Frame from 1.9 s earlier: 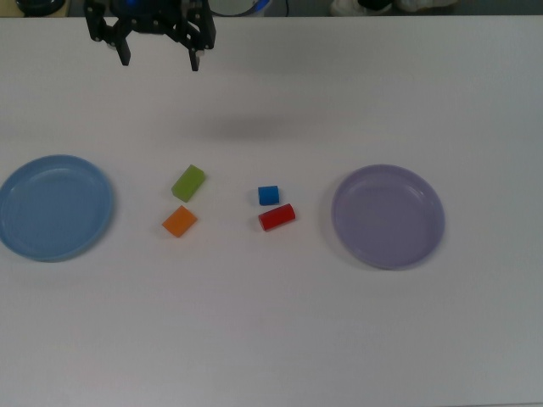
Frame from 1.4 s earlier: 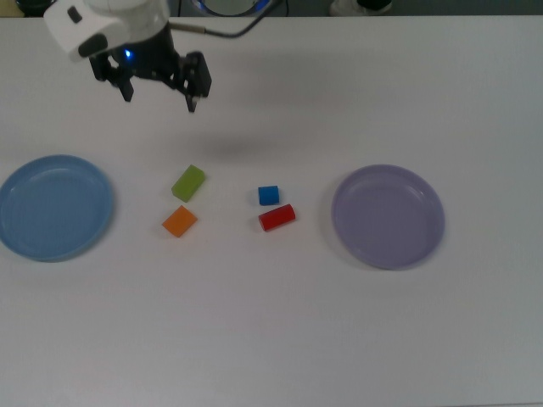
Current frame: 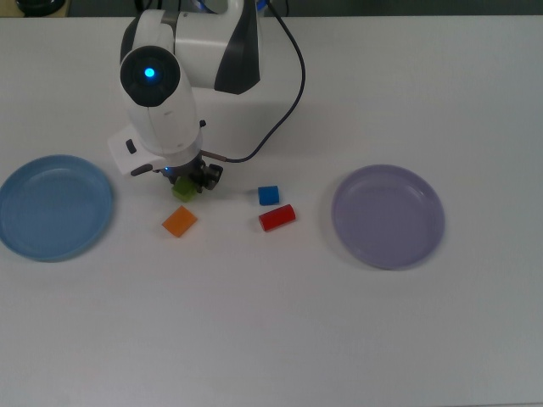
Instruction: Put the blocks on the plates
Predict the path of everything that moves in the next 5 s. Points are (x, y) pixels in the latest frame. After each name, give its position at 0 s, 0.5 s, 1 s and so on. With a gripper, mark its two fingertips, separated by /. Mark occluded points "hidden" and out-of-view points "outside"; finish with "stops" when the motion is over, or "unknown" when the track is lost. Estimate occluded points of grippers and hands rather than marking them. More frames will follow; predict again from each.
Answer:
green block: (187, 184) (165, 179) (81, 161) (40, 190) (20, 199) (27, 201) stops
orange block: (180, 221) (180, 221) (180, 221) (180, 221) (180, 221) (180, 221) (179, 221) (177, 221) (109, 213) (80, 210) (73, 209)
gripper: (175, 181)/(200, 189) (157, 177)/(174, 182) (73, 158)/(93, 160) (31, 188)/(50, 190) (11, 185)/(60, 189) (78, 193)/(128, 207) (156, 206)/(192, 223) (170, 219)/(185, 226) (110, 214)/(126, 221) (62, 203)/(79, 210) (45, 196)/(87, 211)

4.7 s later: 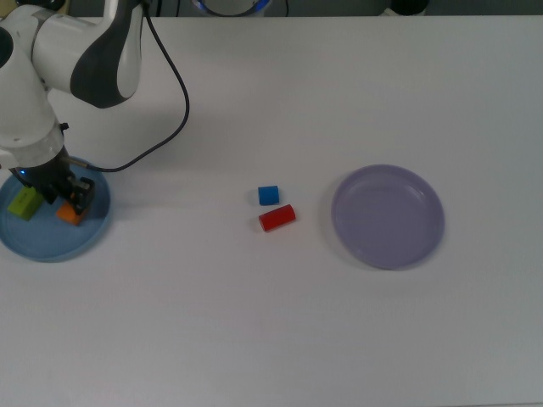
small blue block: (269, 195) (269, 195) (269, 195) (269, 195) (269, 195) (270, 195) (272, 194) (287, 189) (350, 197) (361, 205) (361, 207)
gripper: (54, 200)/(78, 210) (63, 191)/(111, 206) (180, 193)/(230, 202) (226, 181)/(275, 178) (243, 181)/(285, 176) (252, 192)/(279, 190) (265, 195)/(285, 193) (276, 190)/(297, 188) (356, 195)/(378, 192) (343, 195)/(391, 188) (275, 205)/(323, 193)

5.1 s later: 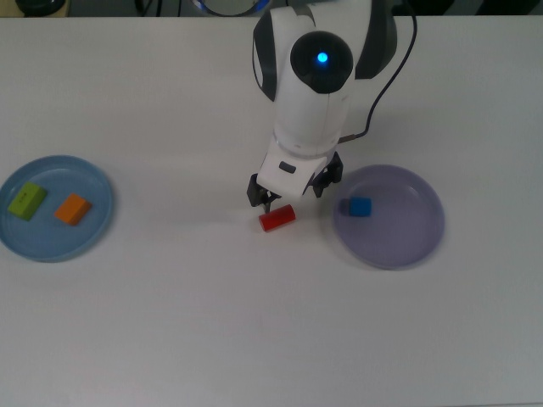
red cylinder block: (277, 218) (276, 219) (269, 224) (267, 226) (267, 226) (264, 225) (288, 220) (348, 208) (367, 220) (373, 242) (373, 241)
gripper: (268, 208)/(315, 194) (250, 215)/(293, 202) (255, 216)/(278, 209) (246, 218)/(284, 207) (240, 234)/(285, 220) (247, 235)/(277, 225) (269, 231)/(301, 222) (338, 213)/(371, 206) (345, 217)/(387, 209) (331, 209)/(382, 204) (246, 133)/(303, 140)

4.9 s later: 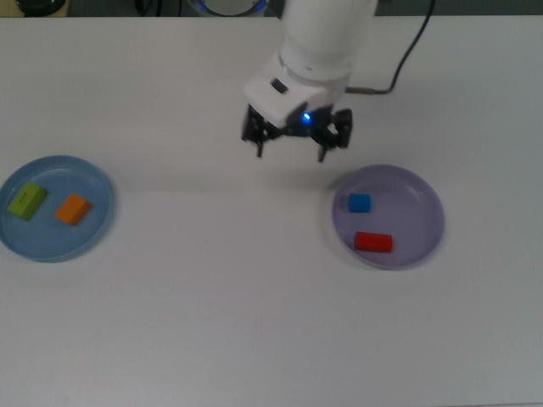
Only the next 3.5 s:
gripper: (264, 156)/(320, 160) (175, 64)/(237, 76) (137, 36)/(199, 48) (134, 37)/(195, 49) (133, 37)/(194, 50) (133, 39)/(195, 52) (145, 47)/(207, 56) (173, 69)/(236, 74)

